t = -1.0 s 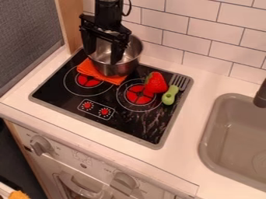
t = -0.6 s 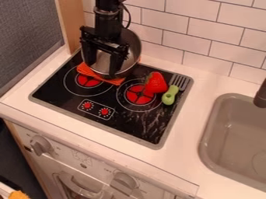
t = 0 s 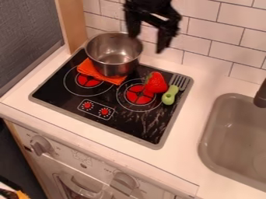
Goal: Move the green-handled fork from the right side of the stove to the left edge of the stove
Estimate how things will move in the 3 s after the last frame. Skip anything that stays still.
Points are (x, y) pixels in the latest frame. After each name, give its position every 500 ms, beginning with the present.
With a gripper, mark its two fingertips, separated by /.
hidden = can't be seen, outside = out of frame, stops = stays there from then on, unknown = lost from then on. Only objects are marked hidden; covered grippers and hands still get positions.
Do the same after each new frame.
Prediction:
green-handled fork: (175, 89) (175, 89) (175, 89) (178, 79) (182, 70) (130, 75) (72, 84)
red toy strawberry: (156, 83) (155, 83) (152, 83) stops
black robot gripper: (133, 37)/(159, 53) (159, 76)/(185, 91) (161, 93)/(187, 107) (167, 85)/(187, 95) (173, 77)/(186, 84) (118, 80)/(131, 87) (59, 89)/(71, 96)

